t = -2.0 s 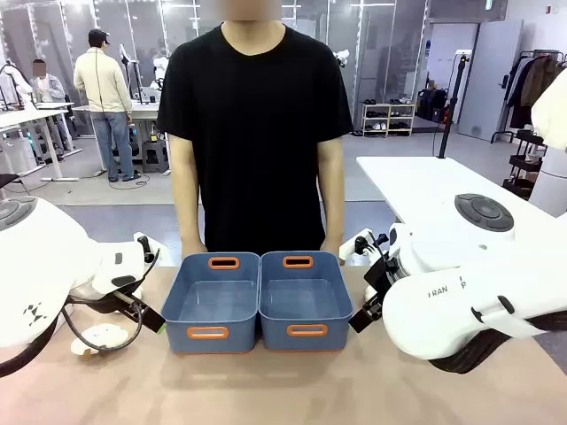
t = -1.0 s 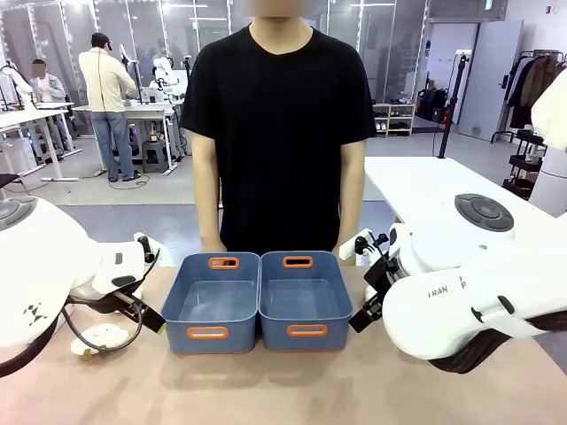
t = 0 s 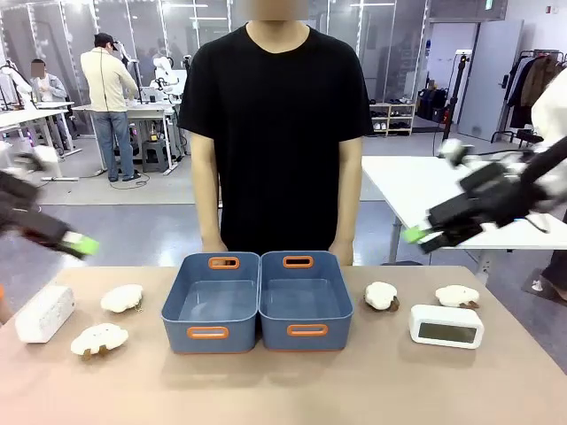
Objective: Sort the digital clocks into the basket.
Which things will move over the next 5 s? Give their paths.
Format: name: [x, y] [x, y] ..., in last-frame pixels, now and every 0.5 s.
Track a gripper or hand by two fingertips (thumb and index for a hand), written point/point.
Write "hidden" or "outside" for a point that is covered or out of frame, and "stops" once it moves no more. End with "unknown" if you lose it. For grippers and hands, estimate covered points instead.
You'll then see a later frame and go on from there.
white cloud plush toy: [381, 297] [381, 297] [381, 297] [380, 298] [369, 276] [298, 254] [236, 247] [218, 292] [227, 300] stops
hand on the left: [226, 263]/[219, 273] [225, 263]/[218, 273] [234, 260]/[226, 271] [243, 259]/[236, 270] [252, 259]/[245, 269] [237, 259]/[231, 269] [223, 258]/[216, 269] [212, 257]/[205, 268] [209, 260]/[202, 271] [216, 268]/[208, 279] [221, 267]/[213, 278]
hand on the right: [330, 259]/[338, 269] [328, 258]/[336, 268] [353, 242]/[356, 256] [365, 290]/[376, 304] [357, 267]/[369, 283] [288, 249]/[298, 265] [227, 245]/[237, 261] [202, 279]/[216, 291] [224, 230]/[229, 241] [317, 226]/[322, 233] [348, 245]/[349, 252]
robot's left gripper: [109, 259]/[100, 259] outside outside outside stops
robot's right gripper: [412, 254]/[396, 244] [531, 282]/[536, 245] outside outside stops

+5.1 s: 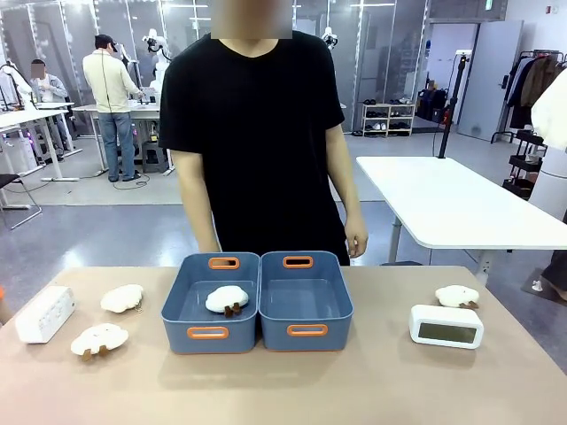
white digital clock: [45, 314] [45, 314] [45, 314] [45, 314] [46, 314] [47, 314] [48, 315] [48, 315] [48, 315] [48, 315] [46, 280]
white cloud plush toy: [122, 298] [122, 298] [122, 298] [122, 298] [129, 295] [140, 290] [164, 284] [187, 293] [210, 301] [220, 303] [220, 303]
hand on the left: [221, 267]/[214, 277] [247, 254]/[240, 265] [248, 251]/[241, 261] [214, 246]/[206, 256] [184, 256]/[174, 267] [167, 277]/[153, 291] [177, 280]/[165, 296] [203, 284]/[190, 302] [229, 288]/[215, 308] [233, 232]/[222, 251] [242, 238]/[234, 245]
hand on the right: [351, 250]/[352, 257] [360, 261]/[366, 268] [351, 263]/[357, 271] [331, 262]/[339, 271] [322, 259]/[330, 269] [322, 256]/[329, 265] [328, 256]/[334, 266] [336, 258]/[342, 266] [345, 259]/[349, 266] [355, 261]/[360, 267] [357, 262]/[362, 269]
robot's left gripper: outside outside [25, 318]/outside [43, 314]/[3, 309] [45, 320]/[6, 313] [48, 328]/[47, 328] [54, 326]/[34, 324] [54, 327]/[34, 324] [54, 327]/[34, 324] [54, 327]/[34, 324] [55, 319]/[35, 315]

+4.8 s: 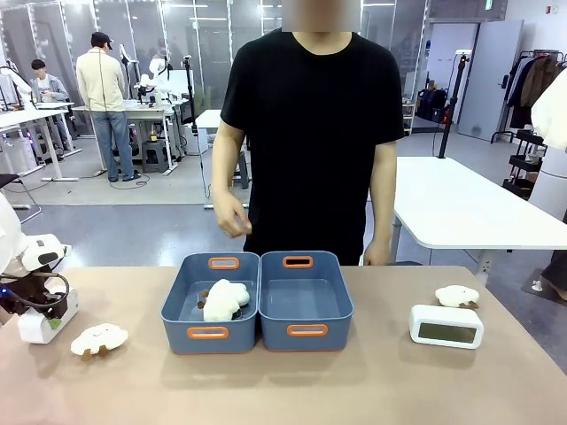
white digital clock: [48, 315] [43, 227] [108, 190] [284, 238] [293, 266] [301, 294] [303, 299] stops
white cloud plush toy: [457, 297] [457, 297] [457, 297] [457, 297] [457, 297] [457, 297] [439, 292] [417, 287] [395, 282] [368, 252] [282, 237]
hand on the left: [249, 229]/[241, 235] [231, 251]/[225, 260] [215, 261]/[211, 270] [199, 259]/[193, 269] [217, 257]/[211, 267] [236, 255]/[229, 265] [234, 254]/[227, 264] [228, 253]/[221, 264] [222, 253]/[215, 264] [201, 255]/[192, 266] [193, 255]/[184, 265]
hand on the right: [365, 263]/[370, 270] [345, 260]/[350, 266] [338, 251]/[340, 258] [337, 249]/[339, 256] [345, 252]/[346, 260] [353, 256]/[353, 263] [360, 261]/[365, 271] [366, 267]/[378, 280] [373, 272]/[391, 289] [356, 246]/[370, 263] [274, 233]/[284, 251]
robot's left gripper: [55, 327]/[34, 324] [40, 254]/[23, 244] [110, 210]/[101, 193] [273, 253]/[270, 235] [292, 278]/[288, 263] [310, 295]/[301, 271] [279, 270]/[264, 248] [194, 255]/[173, 251] [17, 267]/outside outside outside

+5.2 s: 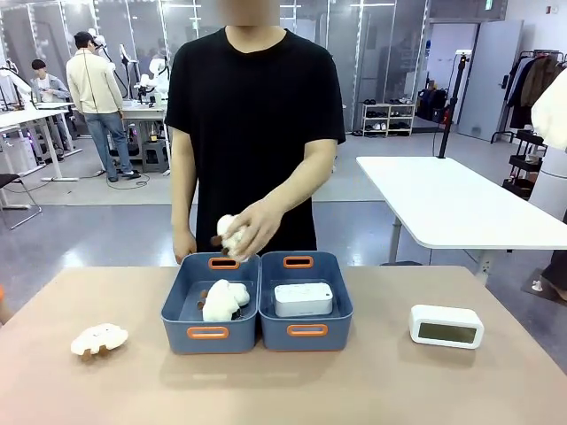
white digital clock: [446, 327] [446, 327] [446, 327] [446, 327] [446, 327] [446, 327] [446, 327] [416, 308] [378, 283] [339, 258] [309, 301]
white cloud plush toy: [233, 236] [215, 282] [192, 308] stops
white cloud plush toy: [99, 340] [99, 340] [99, 340] [99, 340] [99, 340] [99, 340] [99, 340] [99, 340] [99, 340] [99, 340] [114, 329]
hand on the left: [195, 254]/[185, 265] [208, 250]/[199, 258] [233, 254]/[226, 264] [230, 257]/[224, 267] [214, 260]/[209, 270] [218, 260]/[213, 269] [243, 257]/[236, 267] [213, 272]/[196, 284] [167, 292]/[140, 306] [121, 312]/[83, 328] [132, 310]/[107, 334]
hand on the right: [226, 234]/[235, 252] [212, 256]/[223, 270] [308, 252]/[316, 262] [352, 242]/[353, 249] [344, 247]/[347, 254] [334, 253]/[339, 262] [350, 260]/[356, 267] [346, 255]/[351, 262] [335, 247]/[340, 255] [323, 239]/[329, 248] [315, 244]/[320, 253]
robot's right gripper: outside outside [537, 265]/[523, 255] [484, 285]/[478, 311] [482, 288]/[478, 313] [447, 297]/[450, 328] [438, 328]/[441, 345] [444, 326]/[447, 339] [424, 273]/[426, 287] [336, 257]/[339, 273] [309, 271]/[311, 296]

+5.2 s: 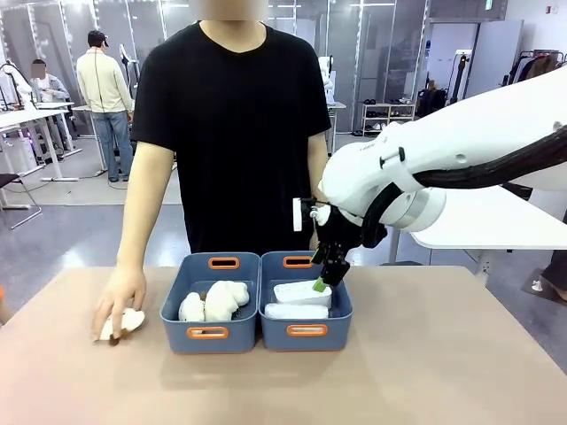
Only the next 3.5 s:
white cloud plush toy: [120, 325] [161, 277] [202, 253] [229, 306] stops
hand on the left: [136, 310]/[116, 336] [174, 261]/[159, 285] [213, 236]/[203, 258] [238, 285]/[231, 304] [208, 246]/[201, 265] [193, 256]/[187, 266] [206, 259]/[200, 270] [241, 257]/[234, 267]
hand on the right: [312, 246]/[317, 255] [324, 253]/[329, 262] [336, 259]/[342, 267] [350, 260]/[354, 267] [353, 259]/[356, 265] [335, 255]/[340, 264] [346, 253]/[348, 262] [357, 260]/[361, 268]
robot's right gripper: [315, 264]/[316, 288] [424, 262]/[426, 271] [565, 313]/[565, 295] outside stops

